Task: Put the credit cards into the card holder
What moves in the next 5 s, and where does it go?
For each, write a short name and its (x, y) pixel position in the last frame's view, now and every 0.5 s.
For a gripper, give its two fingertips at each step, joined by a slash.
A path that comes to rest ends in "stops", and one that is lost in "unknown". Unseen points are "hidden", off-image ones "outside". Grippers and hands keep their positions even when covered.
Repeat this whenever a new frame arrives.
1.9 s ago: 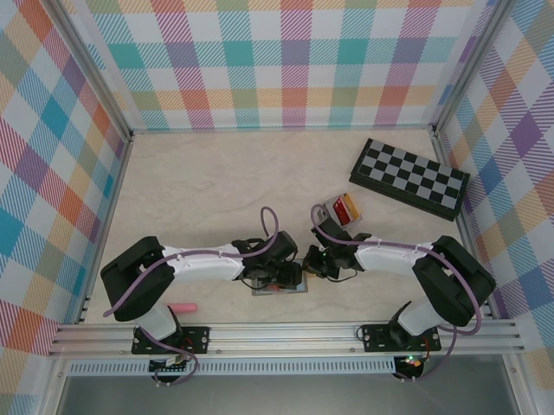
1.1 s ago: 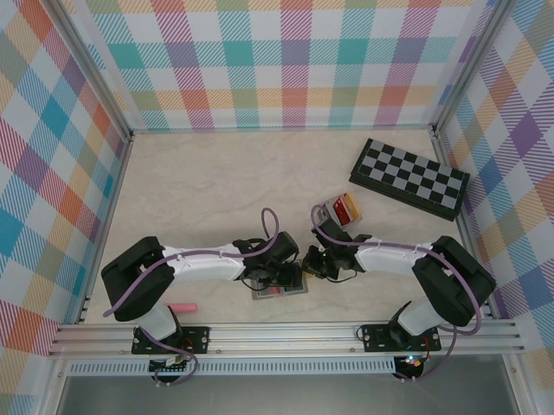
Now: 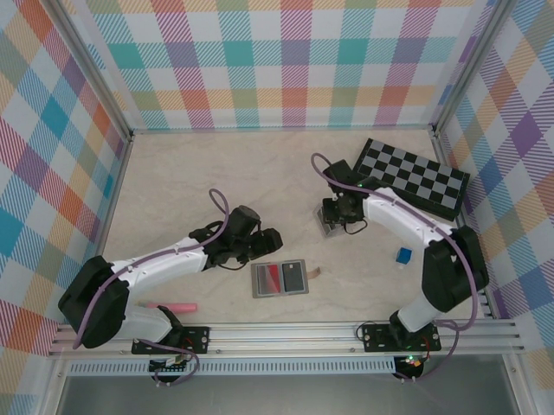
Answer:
black credit card with logo: (328, 218) (332, 220) (333, 220) (334, 219) (335, 219) (336, 217) (331, 207) (302, 214) (289, 214) (284, 212) (283, 210)
robot's left gripper: (258, 250)/(277, 242) (258, 251)/(278, 243) (258, 251)/(278, 243) (258, 251)/(278, 243) (258, 251)/(278, 243) (258, 251)/(278, 243) (257, 251)/(277, 242) (269, 223)/(278, 211) (277, 217)/(282, 208) (280, 211)/(280, 211) (278, 210)/(278, 210)
robot's right gripper: (329, 217)/(339, 216) (326, 212)/(337, 210) (327, 214)/(338, 209) (329, 211)/(340, 207) (332, 209)/(340, 205) (334, 207)/(338, 206) (331, 203)/(332, 203) (303, 206)/(303, 206) (292, 206)/(292, 207) (290, 208)/(292, 210) (286, 207)/(288, 210)

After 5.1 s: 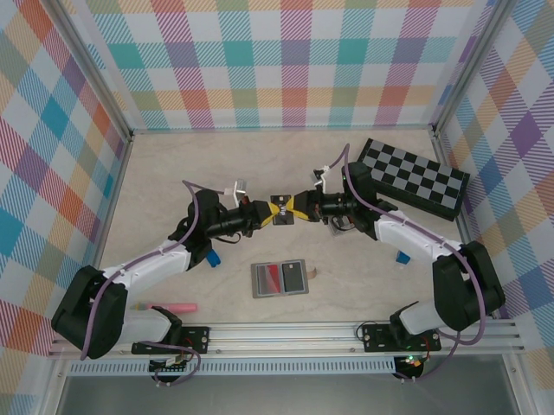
black credit card with logo: (282, 210) (293, 241) (296, 249) (299, 257) (298, 262) (293, 263) (299, 261) (304, 261) (306, 260) (307, 262) (324, 254)
robot's left gripper: (277, 210)/(277, 210) (254, 245)/(266, 234) (243, 275)/(259, 265) (251, 281)/(264, 274) (254, 278)/(266, 273) (255, 276)/(266, 271) (256, 275)/(266, 270) (261, 266)/(273, 262) (264, 271)/(277, 267) (269, 275)/(281, 272) (296, 266)/(309, 263)
robot's right gripper: (286, 207)/(287, 209) (297, 237)/(297, 237) (310, 264)/(311, 264) (307, 263)/(307, 263) (299, 257)/(300, 257) (295, 259)/(296, 259) (300, 258)/(301, 258) (305, 257)/(306, 257) (307, 257)/(308, 257) (309, 258)/(310, 258) (327, 251)/(328, 251)

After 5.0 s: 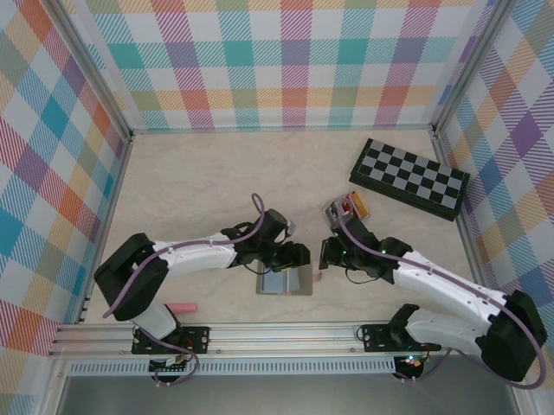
black credit card with logo: (324, 254) (325, 252) (290, 264) (289, 268) (289, 272) (288, 275) (286, 276) (279, 277) (275, 277) stops
robot's left gripper: (296, 266)/(309, 263) (297, 258)/(313, 255) (247, 267)/(265, 258) (255, 271)/(270, 263) (256, 277)/(270, 270) (257, 278)/(266, 274) (257, 278)/(266, 274) (257, 278)/(267, 273) stops
robot's right gripper: (327, 251)/(328, 252) (328, 249)/(329, 250) (293, 260)/(293, 260) (293, 269)/(294, 269) (292, 272)/(293, 272) (292, 273)/(293, 273) (290, 274)/(291, 275) (282, 273)/(283, 273) (281, 275)/(286, 277) (279, 277)/(282, 278) (307, 261)/(326, 264)

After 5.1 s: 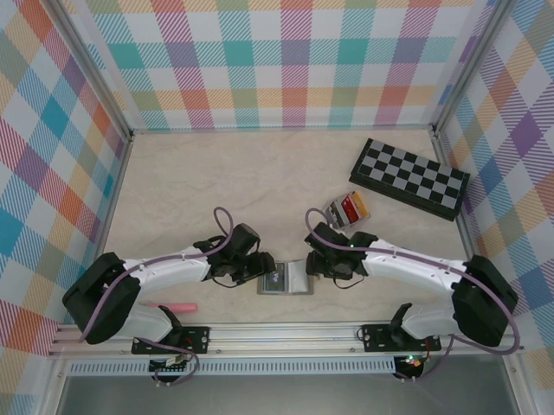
grey card holder wallet: (286, 278) (287, 278) (287, 278) (289, 277) (294, 275) (297, 274) stops
robot's left gripper: (256, 275)/(272, 269) (259, 277)/(275, 271) (259, 277)/(274, 271) (263, 276)/(275, 272) (284, 261)/(294, 256) (296, 269)/(307, 265) (295, 268)/(305, 264) (289, 268)/(299, 264) (280, 269)/(291, 267) (284, 276)/(295, 275) (286, 276)/(296, 275)
robot's right gripper: (313, 267)/(332, 269) (311, 275)/(327, 276) (305, 274)/(324, 275) (320, 277)/(323, 277) (312, 275)/(315, 276) (318, 269)/(324, 271) (311, 273)/(321, 276) (313, 274)/(316, 275) (318, 273)/(318, 273) (315, 271)/(315, 271) (308, 272)/(308, 272)

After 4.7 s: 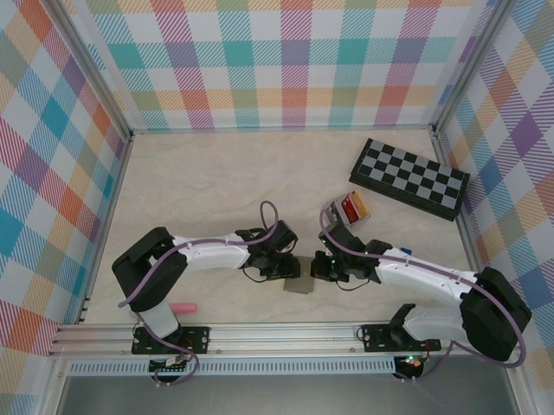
clear stand with cards: (346, 213) (346, 213) (346, 213) (346, 213) (346, 213) (346, 213) (346, 213) (334, 212) (327, 212) stops
robot's left gripper: (286, 276)/(296, 275) (287, 275)/(296, 274) (288, 275)/(296, 274) (288, 275)/(296, 274) (287, 275)/(295, 274) (272, 259)/(285, 257) (245, 251)/(265, 247) (220, 244)/(241, 236) (159, 228)/(187, 212) (155, 219)/(185, 209) (171, 210)/(200, 205)
robot's right gripper: (312, 272)/(312, 272) (307, 273)/(307, 273) (306, 273)/(306, 273) (304, 272)/(304, 272) (303, 270)/(307, 271) (348, 227)/(371, 233) (358, 202)/(381, 217) (331, 200)/(349, 212) (364, 185)/(392, 193) (370, 203)/(399, 205) (370, 199)/(399, 201)

